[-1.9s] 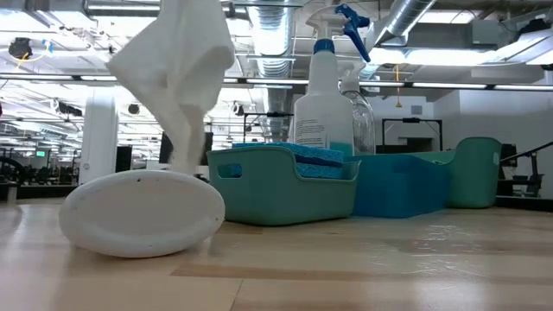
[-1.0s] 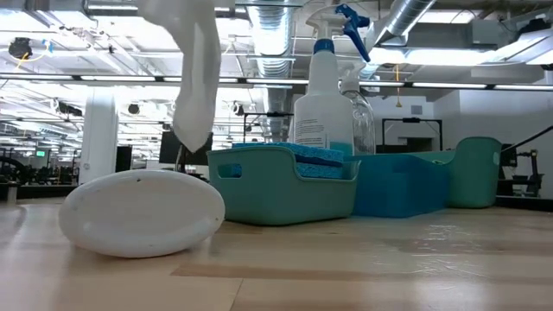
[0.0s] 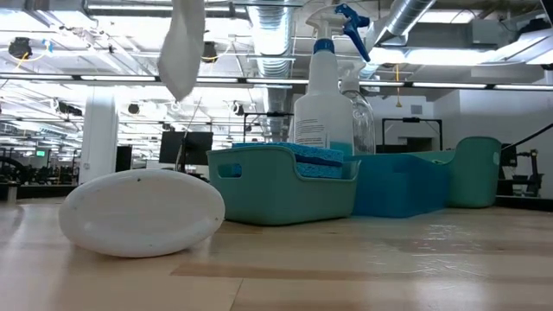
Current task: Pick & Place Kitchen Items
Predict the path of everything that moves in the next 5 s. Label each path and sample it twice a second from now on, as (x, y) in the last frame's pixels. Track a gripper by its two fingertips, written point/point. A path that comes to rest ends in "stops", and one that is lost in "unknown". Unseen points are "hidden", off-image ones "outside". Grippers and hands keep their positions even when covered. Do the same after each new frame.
white paper towel: (184, 43) (187, 37) (191, 32) (204, 25) (215, 20) (217, 21) (182, 15) (167, 24) (187, 22) (208, 19) hidden

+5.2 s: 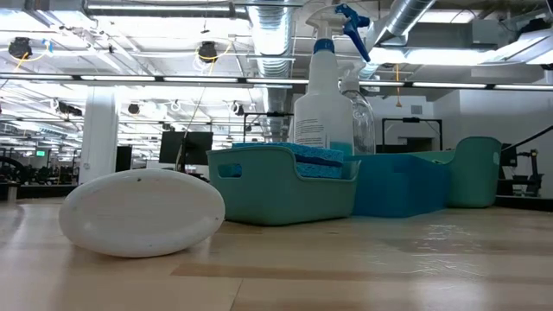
white paper towel: hidden hidden hidden hidden (276, 9) (295, 11) (326, 21) (384, 54) (425, 97) (426, 111) (425, 127)
robot's right gripper: outside outside outside outside outside outside outside (361, 7)/(361, 7) (397, 63)/(398, 63) (406, 84)/(406, 84) (402, 109)/(402, 109)

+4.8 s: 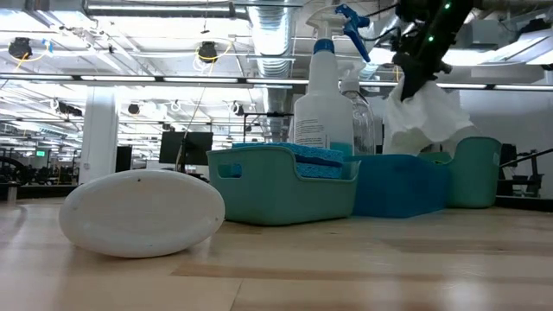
white paper towel: (426, 119) (424, 139) (423, 152) (418, 163) (414, 170) stops
robot's right gripper: (402, 99)/(403, 99) (407, 126)/(407, 126) (406, 142)/(407, 142) (400, 169)/(400, 169) (396, 179)/(396, 179) (390, 175)/(395, 175) (389, 152)/(401, 151) (402, 135)/(410, 136) (391, 148)/(392, 148) (394, 173)/(394, 173) (403, 127)/(403, 127)

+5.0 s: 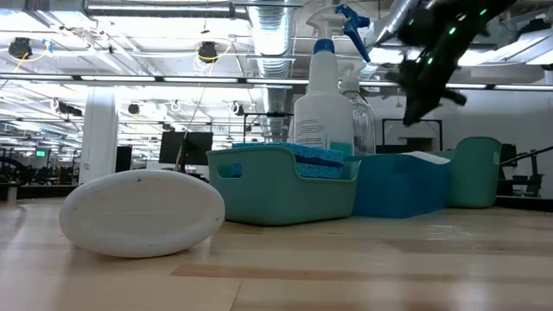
white bottle with blue label: (142, 213) (142, 213) (142, 213) (142, 213) (142, 213) (142, 213) (142, 213) (142, 213) (142, 213) (149, 212) (184, 208)
robot's left gripper: outside outside outside outside outside outside (208, 33)/(202, 7) (139, 107)/(92, 87) (137, 164)/(89, 159) (138, 194)/(91, 195) (145, 212)/(99, 215)
robot's right gripper: (403, 127)/(403, 127) (424, 60)/(424, 60) (448, 24)/(448, 24) outside outside outside outside outside outside outside outside

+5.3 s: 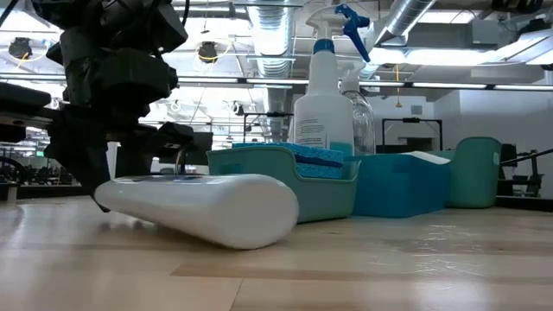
white bottle with blue label: (206, 206) (181, 189) (156, 171) (152, 157) (133, 140) (112, 130) (125, 138) (134, 104) (150, 50) hidden hidden
robot's left gripper: (137, 208)/(113, 209) (130, 167)/(107, 165) (101, 148)/(79, 143) (92, 134)/(70, 129) (117, 97)/(101, 93) (99, 82)/(85, 77) (104, 96)/(91, 92) (105, 81)/(96, 77) (76, 15)/outside outside outside

